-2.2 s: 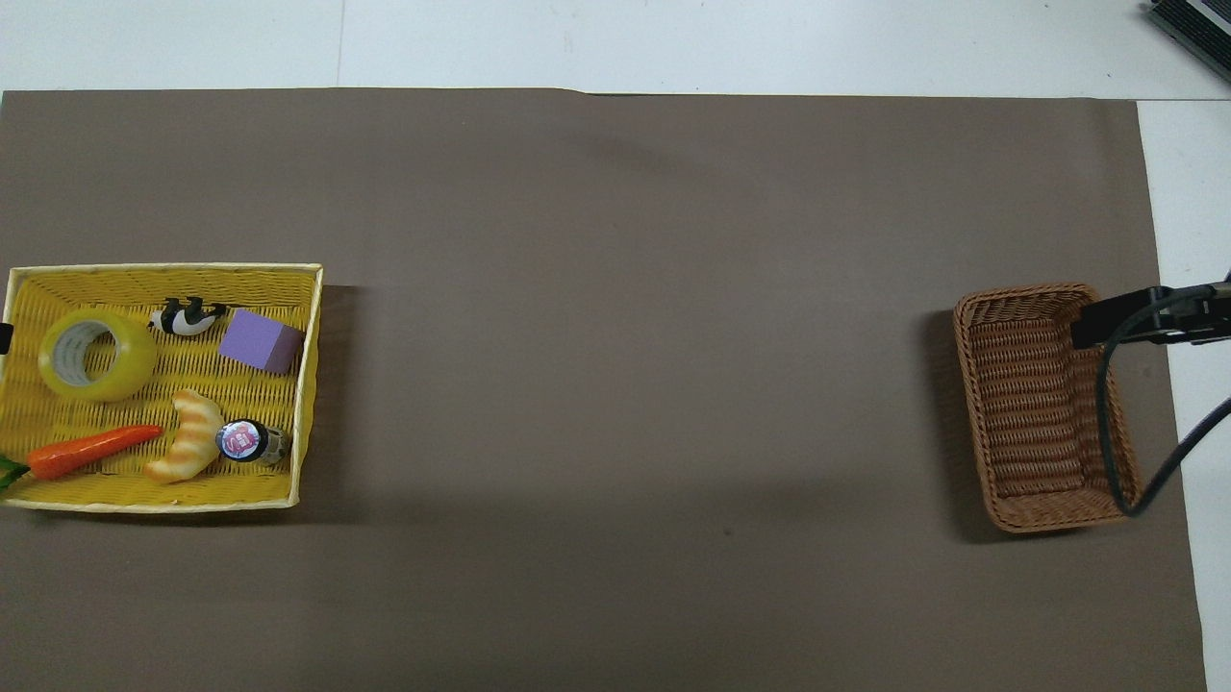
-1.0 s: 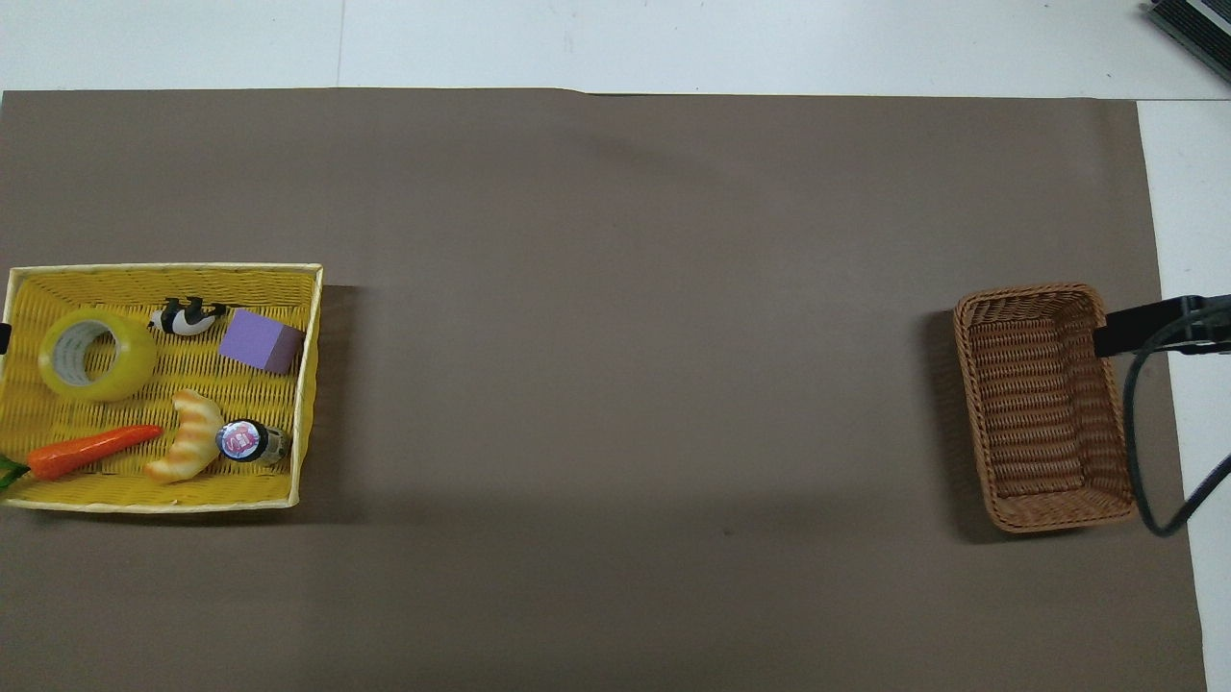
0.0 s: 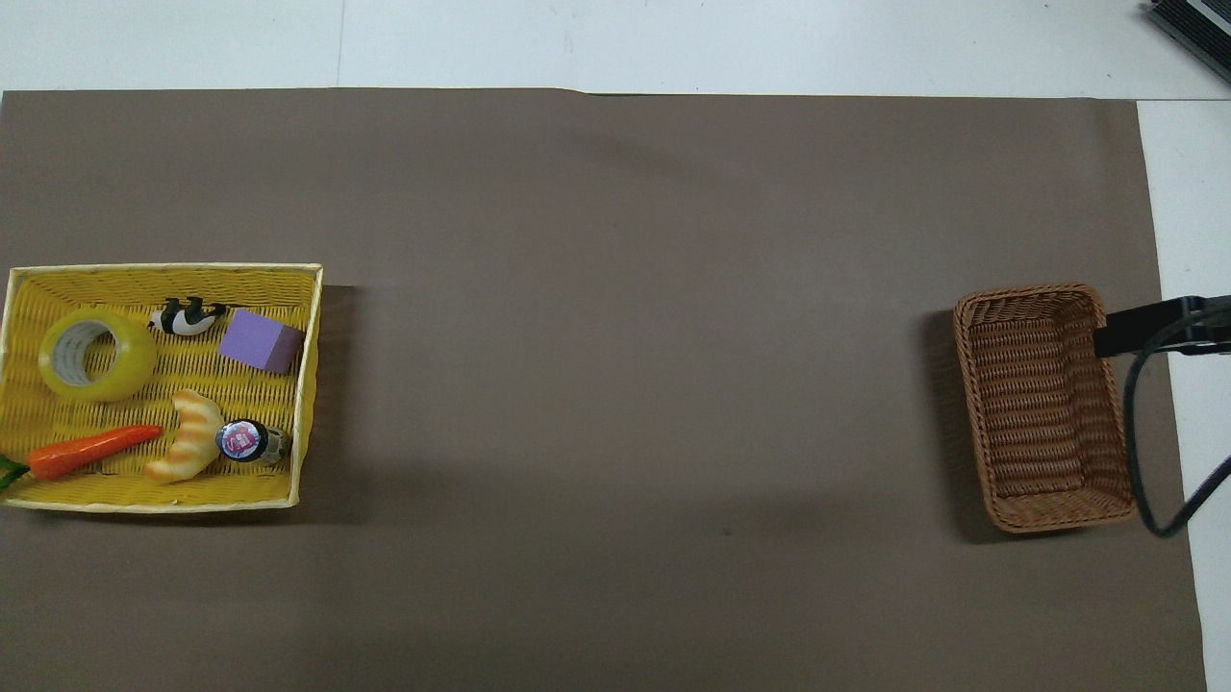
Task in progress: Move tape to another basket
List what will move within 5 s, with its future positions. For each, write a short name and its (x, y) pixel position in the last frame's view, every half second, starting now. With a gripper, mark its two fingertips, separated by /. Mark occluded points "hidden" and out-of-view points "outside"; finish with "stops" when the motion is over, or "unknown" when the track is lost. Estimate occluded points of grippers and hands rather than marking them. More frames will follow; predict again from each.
yellow tape roll: (98, 356) (98, 356) (98, 356) (98, 356) (98, 356) (100, 356) (102, 350) (124, 328) (228, 299) (385, 291) (474, 310)
robot's left gripper: outside (14, 332)/outside (52, 336)/outside (60, 338)/outside (74, 336)/(8, 308) (95, 350)/(47, 330) (80, 341)/(66, 335) (86, 314)/(71, 308) (210, 282)/(193, 280) (371, 293)/(354, 295) (471, 318)/(454, 321)
robot's right gripper: (1224, 340)/(1108, 343) (1223, 340)/(1107, 343) (1216, 345)/(1103, 346) (1166, 361)/(1062, 362) (1116, 372)/(1021, 372) (1100, 374)/(1008, 373) (1051, 379)/(965, 379) (966, 385)/(889, 386) (904, 378)/(836, 378) (833, 379)/(782, 373) (796, 353)/(747, 349)

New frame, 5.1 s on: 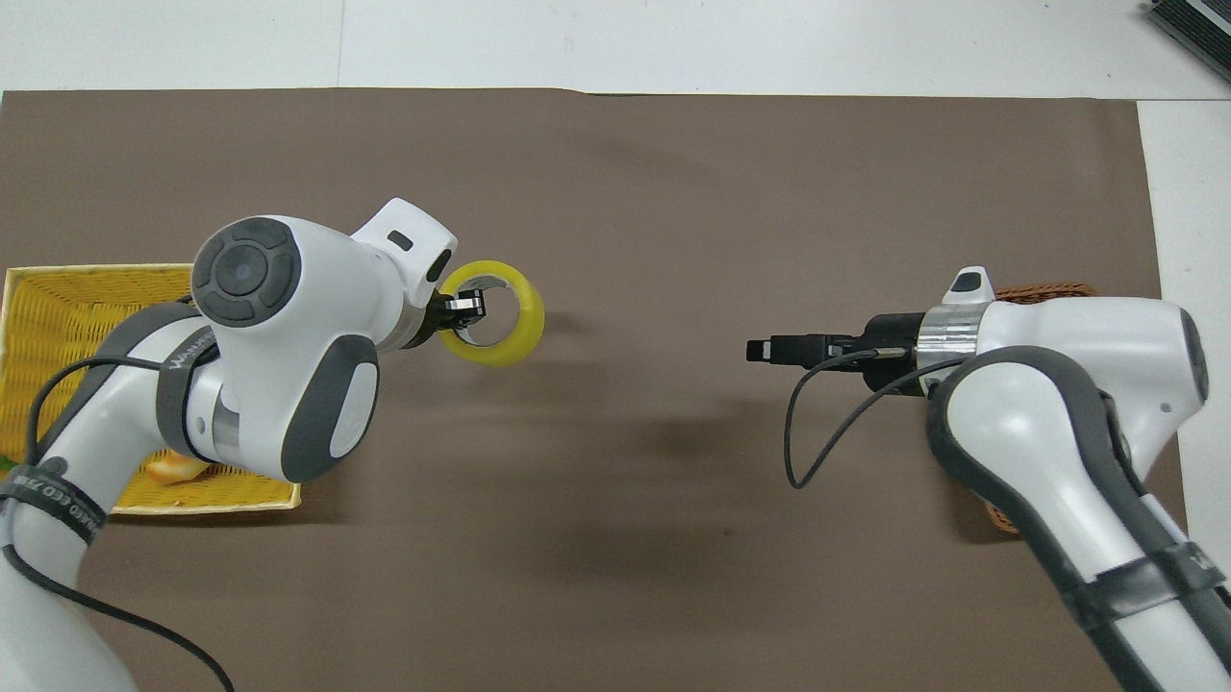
yellow tape roll: (490, 313) (590, 329) (625, 344) (636, 343) (637, 339) (641, 328) (637, 307) (650, 299) (692, 295) (750, 292) (841, 303)
robot's left gripper: (487, 320)/(471, 324) (566, 338)/(550, 342) (596, 353)/(580, 357) (606, 348)/(589, 352) (604, 343)/(588, 347) (611, 336)/(586, 343) (585, 307)/(512, 332) (396, 299)/(314, 310) (197, 264)/(109, 261) (47, 263)/outside (35, 290)/outside
robot's right gripper: (784, 347)/(734, 344) (733, 325)/(680, 323) (691, 325)/(635, 321) (679, 325)/(635, 320) (672, 322)/(638, 318) (662, 319)/(644, 316) (658, 314)/(652, 313) (666, 312)/(664, 312) (707, 304)/(704, 304) (801, 307)/(799, 306) (906, 326)/(903, 326)

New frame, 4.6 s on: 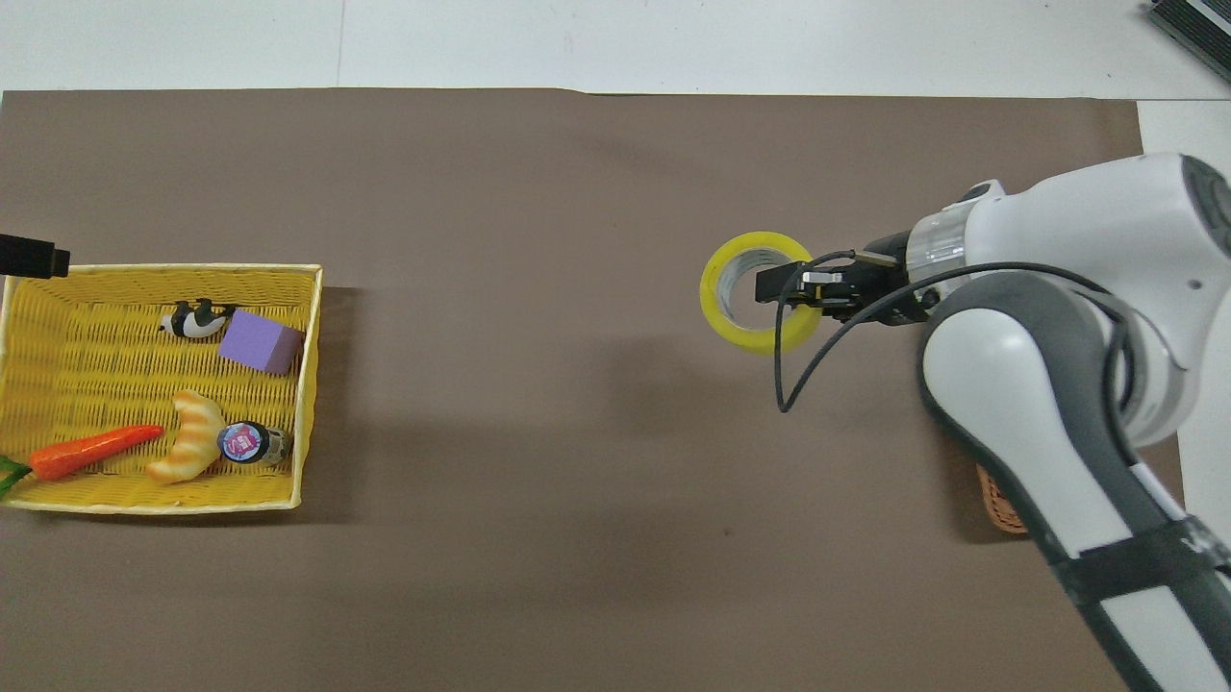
yellow tape roll: (762, 292) (859, 306) (1001, 338) (1093, 365) (1128, 409) (1097, 411) (1072, 409) stops
robot's right gripper: (827, 308)/(825, 307) (921, 333)/(918, 333) (1024, 351)/(1021, 351) (1123, 377)/(1120, 377) (1160, 420)/(1156, 420) (1110, 421)/(1108, 421) (1101, 419)/(1070, 416) (1160, 398)/(1081, 389) (1168, 347)/(1083, 342) (1118, 299)/(1027, 296) (1160, 295)/(1055, 292)

